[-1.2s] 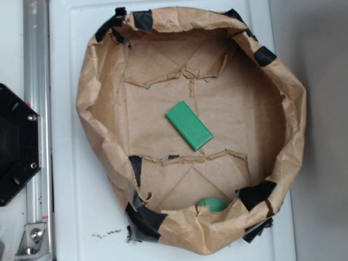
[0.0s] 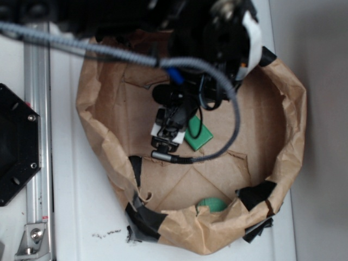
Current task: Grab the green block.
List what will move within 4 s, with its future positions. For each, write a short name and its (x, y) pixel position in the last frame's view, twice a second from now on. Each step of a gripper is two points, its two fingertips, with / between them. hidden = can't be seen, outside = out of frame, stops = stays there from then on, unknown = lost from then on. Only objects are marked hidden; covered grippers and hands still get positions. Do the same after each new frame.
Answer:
green rectangular block: (189, 126) (189, 126) hidden (189, 126) (189, 126) (189, 126) (183, 121) (175, 115) (170, 111)
black robot gripper: (178, 82)/(219, 99) (175, 110)/(214, 132) (165, 116)/(200, 136) (166, 116)/(202, 135) (162, 101)/(198, 121) (161, 100)/(195, 120) (171, 100)/(207, 118) (181, 97)/(222, 113) (188, 95)/(231, 110)

